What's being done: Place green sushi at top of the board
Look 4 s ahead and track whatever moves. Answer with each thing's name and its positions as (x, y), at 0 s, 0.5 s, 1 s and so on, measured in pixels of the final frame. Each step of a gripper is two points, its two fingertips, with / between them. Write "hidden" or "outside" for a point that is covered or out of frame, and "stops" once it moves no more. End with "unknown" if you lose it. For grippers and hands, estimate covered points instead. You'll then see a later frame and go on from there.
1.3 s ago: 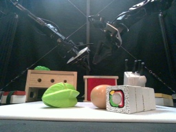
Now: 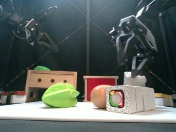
green and white sushi piece: hidden hidden hidden hidden hidden (111, 86) (102, 90) (101, 93) hidden
left gripper: (58, 50)/(56, 52) (57, 45)/(56, 47) (57, 48)/(56, 50) (57, 48)/(56, 50) (57, 48)/(56, 50) (57, 49)/(55, 51) (56, 50)/(54, 52) stops
right gripper: (120, 65)/(133, 77) (119, 84)/(138, 90) (117, 92)/(139, 96) (117, 95)/(137, 97) (115, 92)/(131, 95) (100, 88)/(114, 91) (92, 91)/(107, 93) (90, 95)/(108, 97) (89, 96)/(107, 98)

